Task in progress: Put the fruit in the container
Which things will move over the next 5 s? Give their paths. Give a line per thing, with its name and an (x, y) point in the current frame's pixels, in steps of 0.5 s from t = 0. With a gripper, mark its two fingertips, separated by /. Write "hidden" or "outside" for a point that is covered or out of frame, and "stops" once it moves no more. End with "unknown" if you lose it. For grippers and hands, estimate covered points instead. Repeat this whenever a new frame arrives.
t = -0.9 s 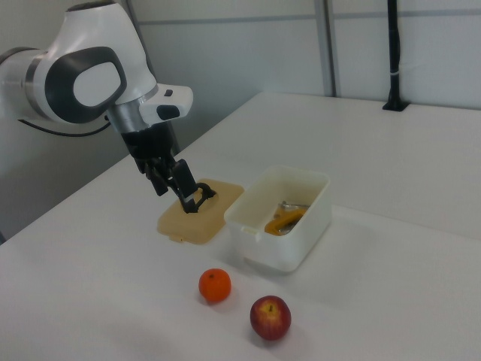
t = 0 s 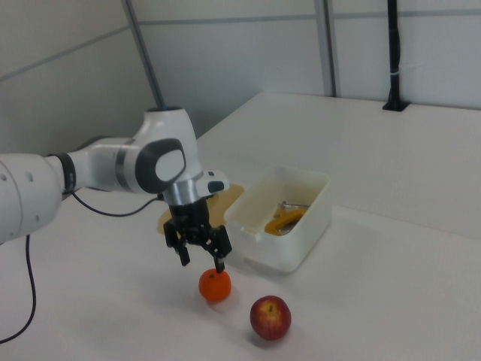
orange: (215, 285) (213, 281) (212, 277) (223, 225) (243, 209) (267, 228) (282, 240) stops
red apple: (271, 318) (271, 318) (271, 318) (271, 318) (271, 318) (271, 318) (271, 318) (271, 318) (271, 287) (271, 254) (271, 221)
gripper: (220, 271)/(188, 264) (229, 285)/(197, 279) (222, 287)/(196, 283) (232, 220)/(206, 217) (265, 195)/(243, 187) (269, 211)/(243, 200) (269, 261)/(235, 254) (280, 304)/(244, 297) (296, 323)/(261, 317) (298, 309)/(265, 304) (282, 222)/(253, 215)

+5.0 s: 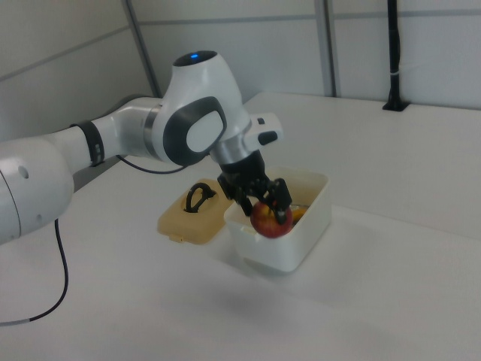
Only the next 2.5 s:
red apple: (271, 218) (268, 217) (272, 216) (285, 213) (296, 211) (299, 210)
gripper: (281, 217)/(252, 210) (269, 190)/(247, 179) (266, 198)/(240, 184) (205, 207)/(182, 194) (172, 210)/(145, 196) (181, 206)/(152, 191)

